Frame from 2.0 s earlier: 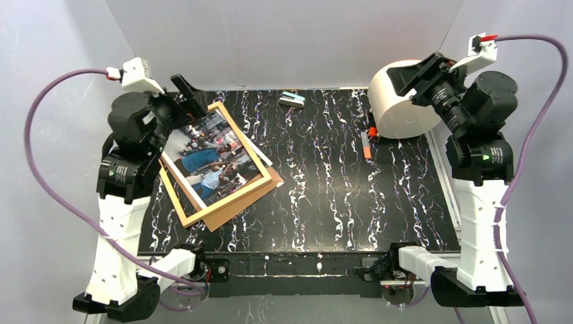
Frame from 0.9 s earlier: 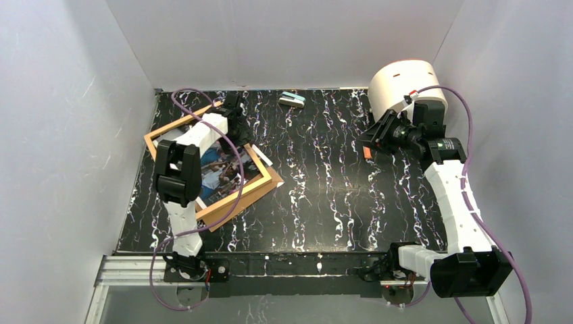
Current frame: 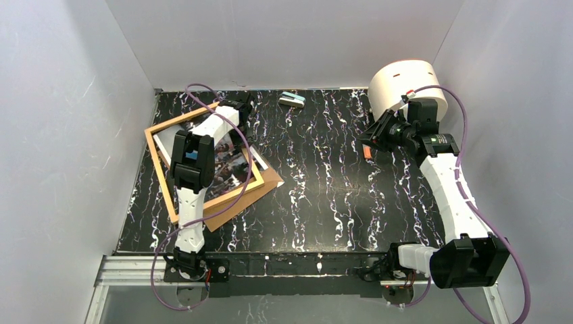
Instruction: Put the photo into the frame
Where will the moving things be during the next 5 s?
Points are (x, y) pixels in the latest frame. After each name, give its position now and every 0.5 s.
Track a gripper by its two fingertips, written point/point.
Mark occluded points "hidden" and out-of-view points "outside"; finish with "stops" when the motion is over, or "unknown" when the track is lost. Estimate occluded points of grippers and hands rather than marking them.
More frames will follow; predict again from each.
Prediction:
wooden picture frame: (200, 159) (194, 142) (222, 129) (250, 117) (272, 104) (275, 104) (291, 112) (316, 126) (327, 152) (324, 168) (317, 174)
robot's left gripper: (240, 150)/(245, 149) (233, 128)/(238, 125) (232, 128)/(237, 124) (261, 105)/(265, 101) (277, 84)/(277, 79) (278, 83)/(278, 78) (276, 90)/(276, 85) (264, 115)/(275, 97) (238, 140)/(258, 122) (218, 161)/(242, 147) (206, 166)/(231, 153)
robot's right gripper: (358, 137)/(361, 140) (324, 137)/(338, 146) (251, 152)/(265, 157) (254, 137)/(263, 143) (275, 118)/(276, 125) (269, 109)/(270, 119) (262, 118)/(263, 120) (284, 140)/(287, 142) (286, 170)/(290, 171) (274, 192)/(278, 193) (256, 195)/(271, 200)

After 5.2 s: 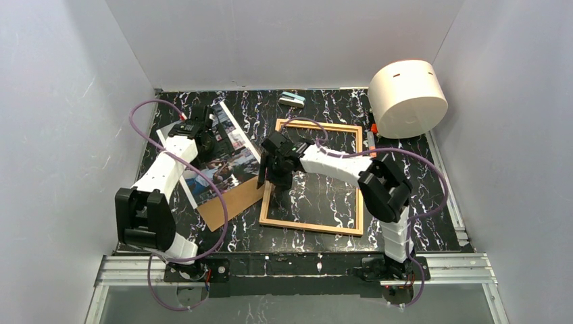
wooden picture frame: (314, 176) (314, 176) (314, 176) (320, 176) (324, 178) (328, 180) stops
robot's left gripper: (204, 166)/(229, 154) (190, 181)/(210, 163) (180, 192)/(199, 173) (200, 178)/(215, 161) (196, 197)/(212, 179) (196, 186)/(213, 170) (198, 195)/(212, 181) (197, 195)/(211, 181) (199, 189)/(212, 177) (222, 210)/(232, 202) (221, 212)/(230, 205)
robot's right gripper: (259, 187)/(275, 190) (248, 146)/(258, 146) (252, 158)/(262, 158) (257, 164)/(268, 164) (262, 163)/(275, 163) (262, 174)/(273, 176) (265, 183)/(271, 185) (266, 179)/(272, 180) (271, 194)/(280, 196) (270, 198)/(279, 200) (270, 197)/(277, 200)

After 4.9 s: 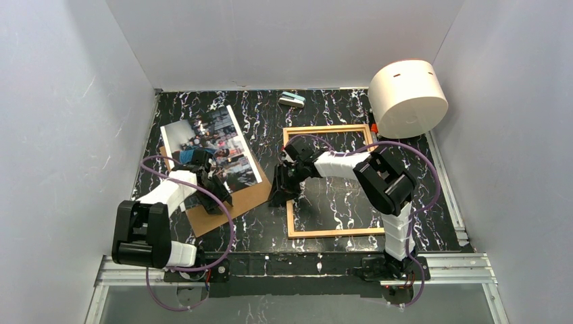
printed photo: (209, 155) (207, 156) (207, 156) (207, 156) (206, 156) (201, 158) (195, 160) stops
robot's left gripper: (221, 212)/(230, 205) (220, 212)/(229, 206) (220, 212)/(230, 206) (221, 212)/(230, 206) (221, 212)/(230, 207) (221, 213)/(230, 207) (221, 214)/(230, 208) (221, 214)/(230, 209) (221, 213)/(230, 208) (233, 206)/(242, 201) (221, 199)/(236, 192)
robot's right gripper: (269, 199)/(277, 202) (271, 193)/(277, 196) (270, 194)/(275, 196) (272, 195)/(279, 198) (271, 194)/(277, 197) (266, 190)/(272, 192) (261, 180)/(268, 183) (257, 181)/(265, 187) (256, 180)/(262, 185) (267, 176)/(275, 179) (268, 179)/(276, 181)

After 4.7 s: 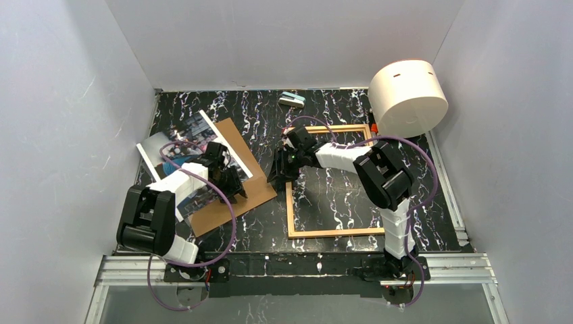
robot's left gripper: (236, 201)/(246, 196) (200, 208)/(225, 195) (208, 222)/(226, 211) (207, 190)/(225, 182) (191, 187)/(206, 182) (195, 188)/(205, 185) stops
robot's right gripper: (268, 180)/(276, 182) (268, 178)/(277, 181) (252, 208)/(261, 211) (231, 227)/(240, 231) (221, 221)/(229, 227) (217, 218)/(223, 224) (216, 214)/(222, 219) (217, 209)/(223, 215) (222, 216)/(227, 221) (226, 217)/(228, 219) (224, 210)/(227, 212)

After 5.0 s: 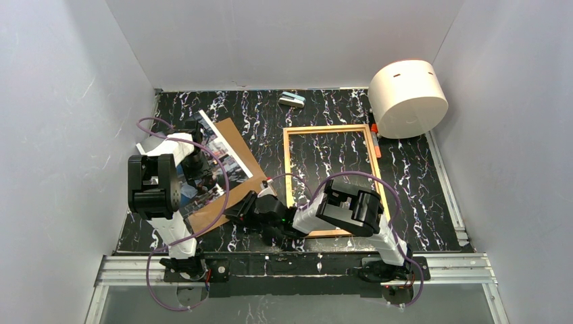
printed photo: (192, 161) (192, 161) (192, 161) (209, 168) (225, 174) (222, 179) (218, 183) (216, 183) (213, 183) stops
clear plastic sheet: (209, 175) (210, 177) (212, 177) (230, 180) (248, 183) (271, 165) (293, 145) (291, 139) (286, 148) (285, 158) (285, 158)
robot's left gripper: (196, 190)/(205, 186) (196, 189)/(205, 186) (197, 189)/(205, 186) (195, 185)/(209, 180) (188, 180)/(207, 172) (187, 183)/(206, 175) (189, 176)/(208, 168) (208, 162)/(225, 142) (242, 167)/(241, 140) (260, 162)/(256, 135) (263, 155)/(259, 144)
robot's right gripper: (224, 210)/(227, 213) (230, 203)/(234, 208) (236, 197)/(236, 197) (251, 183)/(251, 183) (268, 183)/(268, 183) (282, 168)/(282, 168) (315, 127)/(315, 127) (314, 109)/(314, 109) (309, 134)/(309, 134) stops

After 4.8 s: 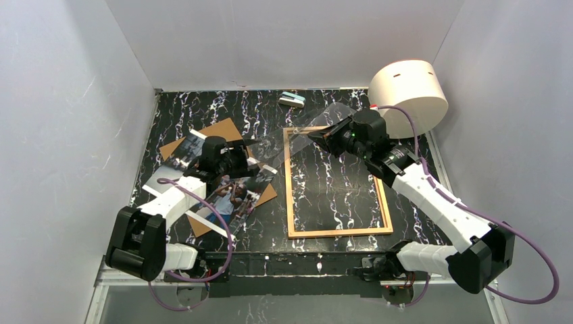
wooden picture frame: (332, 181) (332, 181) (332, 181) (332, 181) (333, 181) (327, 181) (316, 181) (311, 181) stops
brown backing board: (216, 175) (216, 175) (216, 175) (216, 175) (216, 175) (214, 174) (210, 173) (206, 172) stops
clear plastic sheet: (285, 158) (285, 159) (270, 140) (247, 141) (231, 150) (224, 152) (221, 151) (230, 143) (245, 129) (264, 109) (283, 90)
robot's left gripper: (264, 160)/(259, 141) (261, 145)/(260, 144) (259, 115)/(259, 114) (225, 77)/(226, 76) (218, 99)/(219, 98) (214, 98)/(215, 98) (210, 96)/(212, 95) (214, 93)/(215, 93) (242, 77)/(244, 76) (256, 42)/(256, 41) (248, 26)/(248, 26)
robot's right gripper: (309, 135)/(309, 135) (311, 136)/(311, 136) (332, 144)/(340, 158) (308, 163)/(321, 168) (284, 184)/(296, 185) (286, 191)/(290, 191) (267, 190)/(271, 190) (263, 175)/(276, 178) (297, 127)/(311, 137) (319, 98)/(323, 107) (325, 87)/(323, 97)

